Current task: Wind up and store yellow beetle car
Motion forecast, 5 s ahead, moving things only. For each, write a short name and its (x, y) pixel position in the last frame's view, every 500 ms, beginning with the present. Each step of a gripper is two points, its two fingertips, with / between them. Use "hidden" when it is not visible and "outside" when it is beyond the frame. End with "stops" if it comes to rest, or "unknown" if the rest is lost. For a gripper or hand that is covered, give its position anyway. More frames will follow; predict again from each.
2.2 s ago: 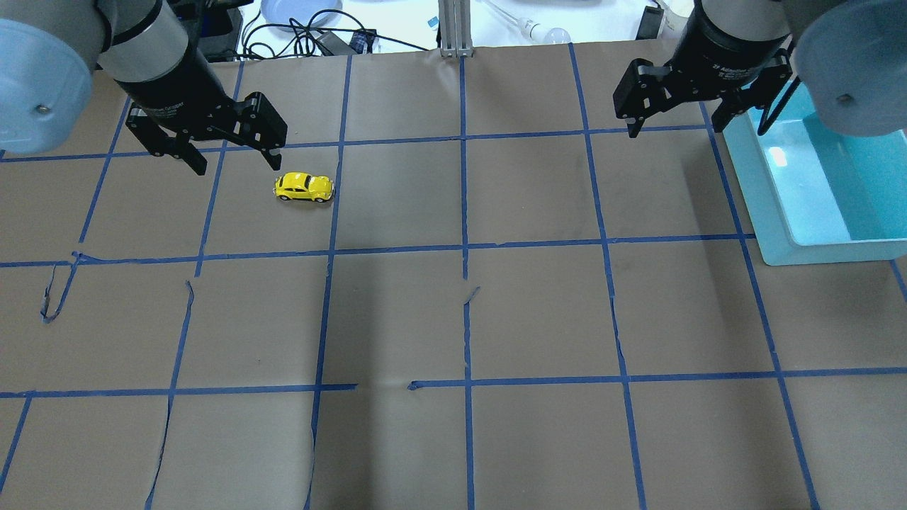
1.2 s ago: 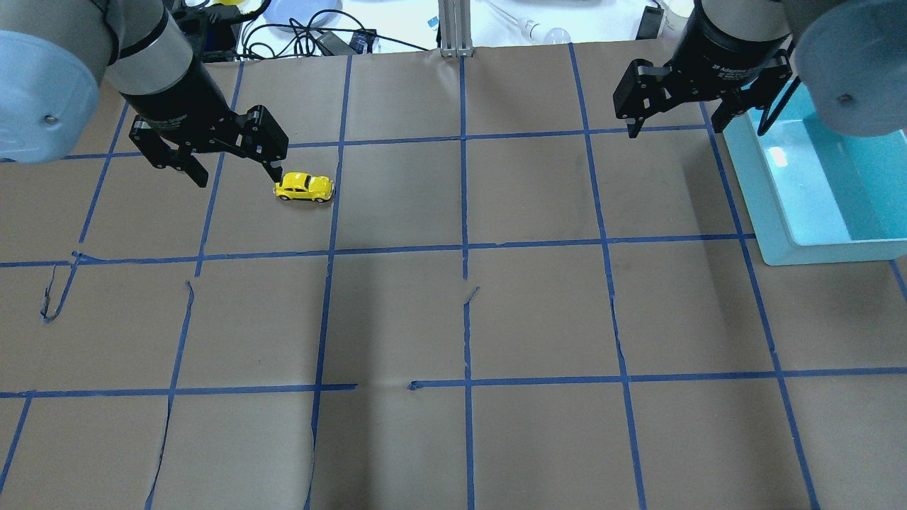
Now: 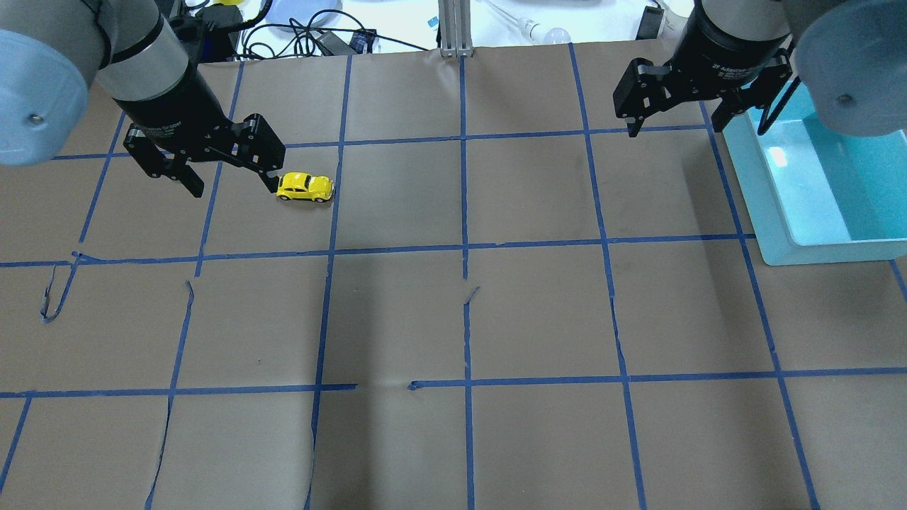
robot's left gripper: (205, 192)/(273, 186) (197, 189)/(267, 183) (188, 186)/(258, 182) (195, 174)/(262, 155) (204, 176)/(254, 135) (246, 187)/(271, 141) (274, 191)/(288, 148) (284, 201)/(297, 161) (290, 200)/(302, 160) (293, 205)/(305, 165) (296, 192)/(303, 168)

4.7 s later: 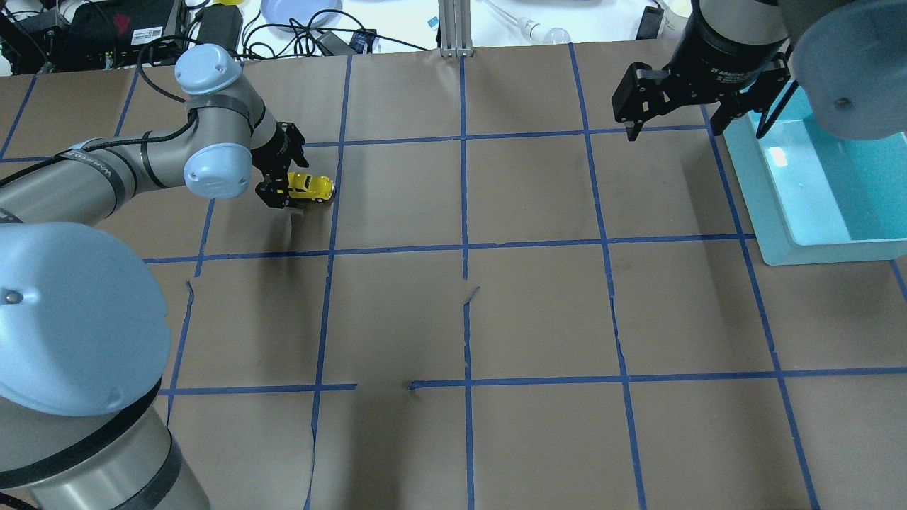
yellow beetle toy car: (303, 187) (308, 181) (327, 175) (347, 170) (357, 175) (353, 180) (348, 183) (334, 184) (317, 187) (296, 186) (274, 187)
robot's left gripper: (294, 202)/(304, 166) (297, 188)/(303, 168) (310, 178)/(313, 158) (338, 180)/(336, 160) (348, 184)/(347, 165) (345, 189)/(345, 170) (336, 192)/(336, 173) (324, 193)/(325, 174) (308, 195)/(310, 177) (287, 194)/(289, 176) (262, 194)/(264, 175)

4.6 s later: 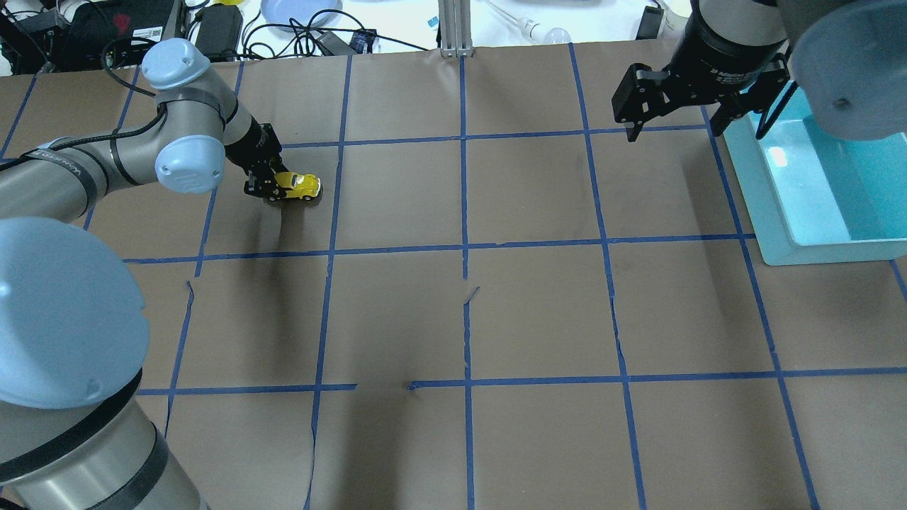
yellow beetle toy car: (293, 186) (272, 187) (250, 188) (232, 190) (229, 190) (295, 189) (422, 187) (595, 184) (691, 181) (706, 181) (706, 181)
robot's left gripper: (284, 194)/(286, 176) (261, 194)/(262, 176) (239, 197)/(242, 178) (223, 198)/(227, 179) (216, 198)/(218, 178) (211, 189)/(216, 151) (186, 157)/(214, 116) (152, 118)/(205, 88) (141, 137)/(207, 111) (125, 147)/(197, 135) (142, 133)/(216, 131)

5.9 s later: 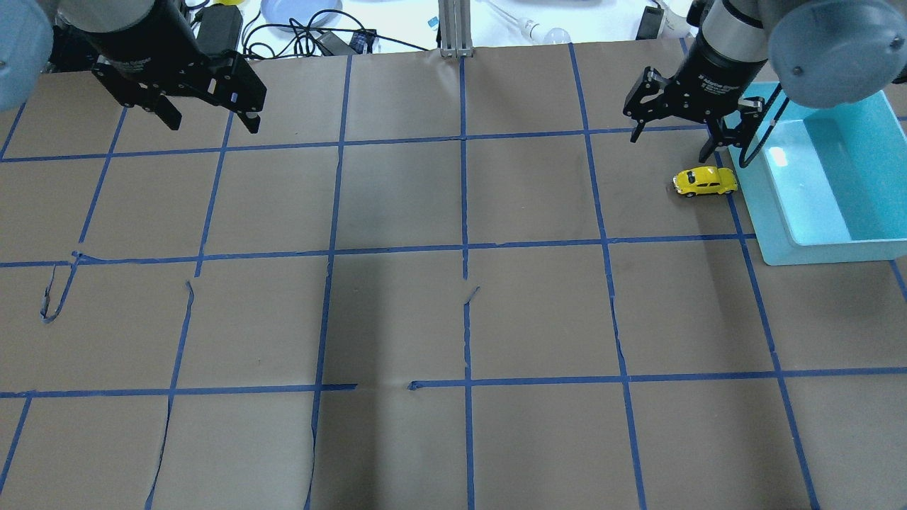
robot's right gripper: (643, 141)/(704, 162) (667, 164)/(718, 198) (675, 166)/(716, 205) (682, 154)/(710, 196) (692, 158)/(715, 200) (699, 160)/(719, 201) (707, 157)/(725, 198) (706, 154)/(722, 195) (702, 156)/(719, 197) (702, 163)/(715, 197) (699, 169)/(706, 188)

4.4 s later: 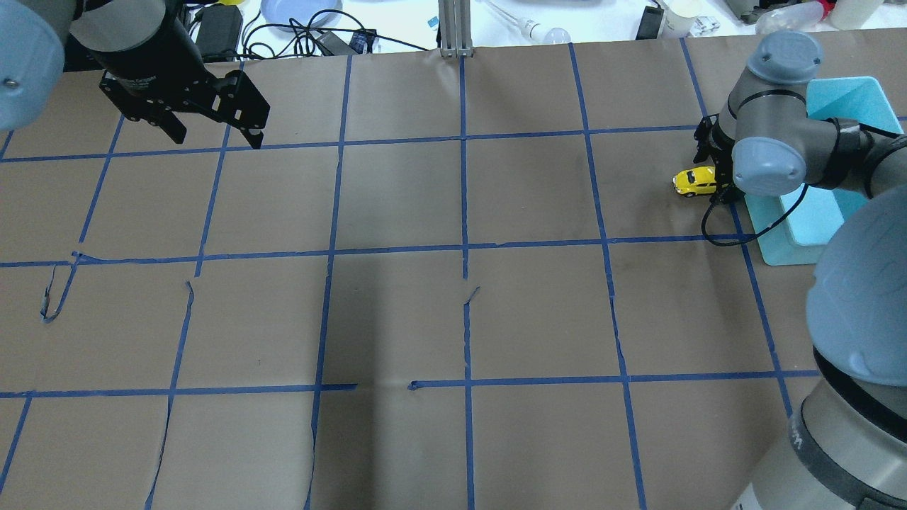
yellow beetle toy car: (706, 181) (701, 177) (701, 169) (709, 151) (747, 133) (812, 132) (844, 152) (833, 162) (816, 172) (804, 181) (801, 181)
robot's right gripper: (701, 162)/(716, 197) (699, 169)/(708, 190) (701, 158)/(709, 178) (714, 135)/(725, 156) (740, 114)/(763, 130) (799, 123)/(828, 131) (836, 148)/(865, 149) (823, 160)/(848, 160) (809, 166)/(833, 166) (800, 174)/(830, 173) (808, 151)/(859, 151)

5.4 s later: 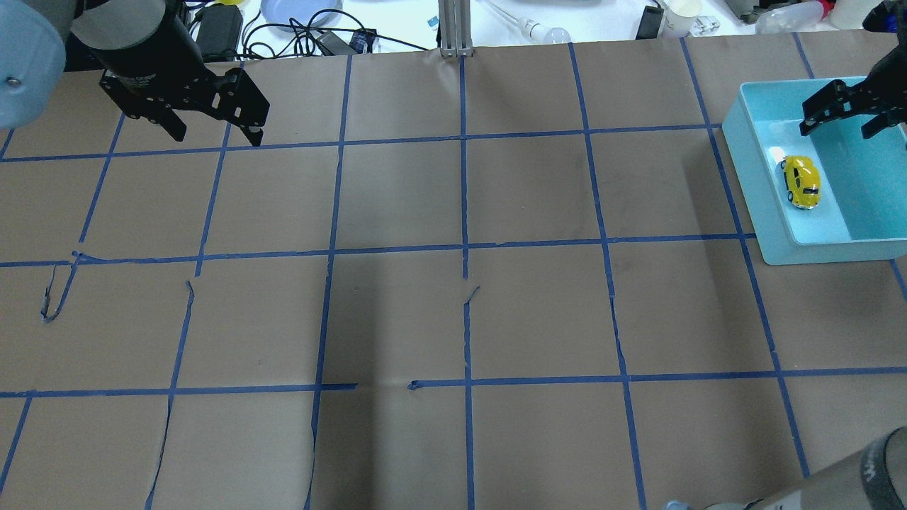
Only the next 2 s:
robot's right gripper: (806, 130)/(864, 133) (742, 111)/(808, 121) (628, 104)/(698, 120) (613, 110)/(685, 121) (624, 119)/(698, 121)

